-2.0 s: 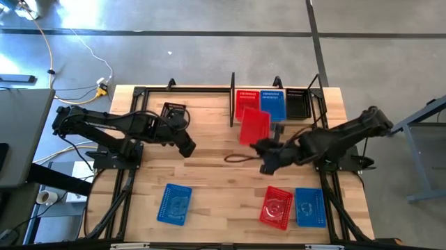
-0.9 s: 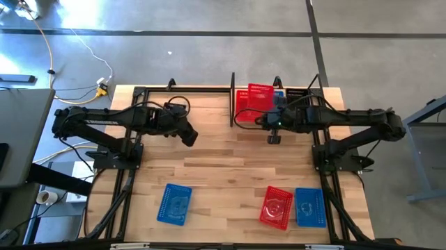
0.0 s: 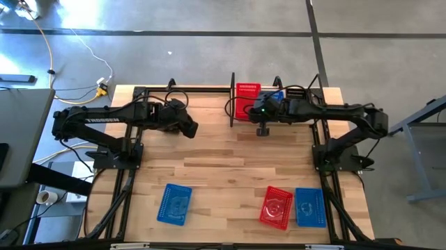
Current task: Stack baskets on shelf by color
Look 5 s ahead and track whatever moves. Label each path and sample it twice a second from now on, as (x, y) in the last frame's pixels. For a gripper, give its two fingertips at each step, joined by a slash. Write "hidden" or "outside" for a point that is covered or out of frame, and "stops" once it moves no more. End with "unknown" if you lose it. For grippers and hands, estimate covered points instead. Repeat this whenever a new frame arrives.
blue plastic basket: (175, 204) (175, 204) (175, 204) (175, 204) (175, 204) (175, 204) (175, 204) (175, 204) (178, 203) (192, 191) (213, 167)
robot's left gripper: (185, 121)/(191, 123) (185, 121)/(191, 123) (186, 123)/(191, 126) (187, 136)/(192, 138) (173, 161)/(178, 164) (159, 181)/(165, 183) (158, 188)/(164, 191) (159, 193)/(166, 195) (165, 192)/(167, 193) (186, 181)/(186, 181) (204, 157)/(204, 157)
robot's right gripper: (252, 113)/(252, 113) (252, 114)/(252, 114) (252, 115)/(252, 112) (257, 113)/(258, 109) (254, 120)/(255, 115) (250, 137)/(251, 133) (249, 152)/(250, 148) (251, 160)/(252, 156) (252, 165)/(252, 160) (252, 167)/(251, 162) (243, 171)/(242, 166)

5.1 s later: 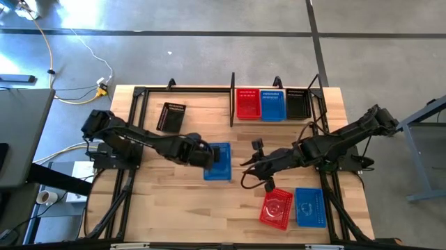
blue plastic basket: (217, 162) (220, 151) (220, 147) (219, 147) (218, 148) (218, 147) (218, 146) (224, 145) (227, 143) (235, 149) (246, 152)
robot's left gripper: (206, 153)/(206, 153) (210, 142)/(210, 142) (208, 140)/(208, 140) (207, 140)/(207, 140) (207, 140)/(207, 140) (207, 139)/(207, 139) (206, 138)/(207, 138) (213, 136)/(213, 136) (216, 136)/(216, 136) (215, 137)/(219, 138) (215, 140)/(219, 142)
robot's right gripper: (243, 171)/(241, 166) (236, 166)/(235, 160) (230, 171)/(228, 166) (223, 173)/(222, 168) (222, 169)/(220, 164) (221, 165)/(220, 160) (219, 164)/(219, 159) (222, 166)/(221, 161) (226, 162)/(226, 161) (230, 162)/(230, 162) (246, 168)/(246, 168)

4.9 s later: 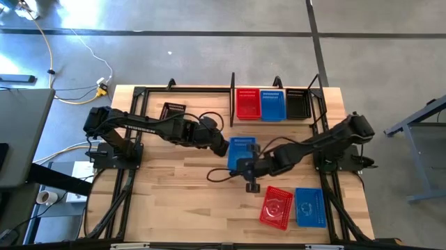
blue plastic basket: (242, 155) (263, 138) (281, 114) (282, 104) (277, 103) (274, 103) stops
robot's left gripper: (215, 139)/(219, 141) (215, 137)/(219, 141) (212, 124)/(217, 127) (211, 116)/(215, 119) stops
robot's right gripper: (241, 169)/(241, 169) (259, 155)/(259, 155) (278, 130)/(278, 130) (279, 120)/(279, 120) (275, 117)/(275, 117) (273, 117)/(273, 117) (272, 116)/(272, 116) (271, 117)/(272, 115) (273, 114)/(274, 111) (275, 114)/(276, 110) (276, 119)/(278, 115)

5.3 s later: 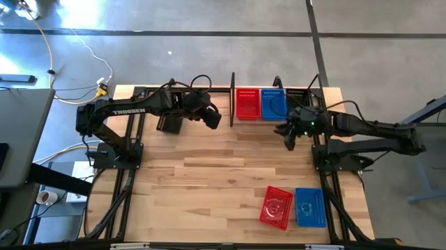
blue plastic basket: (310, 207) (310, 207) (310, 207) (310, 207) (310, 207) (310, 207) (310, 207) (310, 207) (311, 207) (313, 202) (307, 183)
robot's left gripper: (209, 113)/(214, 115) (207, 122)/(211, 126) (206, 124)/(209, 128) stops
robot's right gripper: (274, 131)/(275, 128) (274, 157)/(275, 155) (277, 187)/(278, 184) (277, 210)/(278, 206) (291, 223)/(292, 219) (309, 232)/(309, 228) (309, 232)/(309, 224) (309, 231)/(310, 223) (311, 228)/(311, 227) (311, 224)/(311, 224) (305, 206)/(305, 206)

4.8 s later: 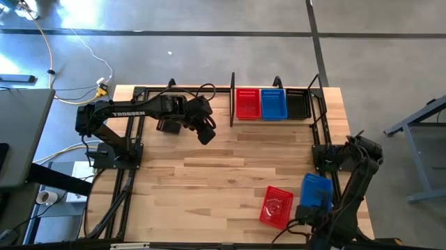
blue plastic basket: (316, 194) (295, 167) (294, 135) (291, 108) (281, 99) (278, 100) (274, 101) stops
robot's left gripper: (206, 127)/(209, 130) (206, 127)/(209, 130) (206, 126)/(209, 130) (206, 126)/(210, 130) (206, 124)/(209, 128) (206, 123)/(209, 126) (205, 119)/(208, 122) (204, 117)/(208, 121) (204, 118)/(208, 121) (204, 120)/(207, 123) (182, 129)/(184, 133)
robot's right gripper: (313, 213)/(313, 213) (293, 186)/(293, 186) (294, 149)/(294, 149) (291, 124)/(291, 124) (284, 113)/(284, 113) (278, 114)/(278, 114) (273, 113)/(273, 113) (274, 112)/(274, 112) (273, 112)/(273, 109) (276, 111)/(276, 106) (275, 114)/(275, 110)

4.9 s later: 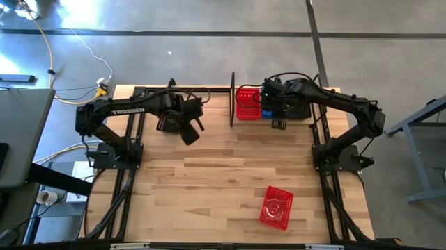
black plastic basket: (171, 118) (171, 118) (171, 118) (171, 118) (171, 118) (171, 118) (171, 118) (171, 118) (175, 118) (182, 121) (189, 123)
robot's left gripper: (184, 128)/(187, 132) (171, 133)/(172, 138) (168, 133)/(168, 138) (167, 130)/(166, 135) (162, 122)/(165, 126) (158, 117)/(162, 120) (158, 116)/(162, 118) (158, 117)/(163, 118) (164, 119)/(164, 119) (172, 116)/(172, 116) (180, 125)/(180, 125)
robot's right gripper: (274, 114)/(275, 110) (275, 114)/(275, 110) (273, 113)/(274, 109) (271, 113)/(272, 109) (270, 114)/(271, 109) (270, 114)/(271, 109) (270, 114)/(271, 109) (270, 114)/(271, 109) (271, 115)/(272, 110) (268, 124)/(268, 119) (252, 146)/(251, 141)

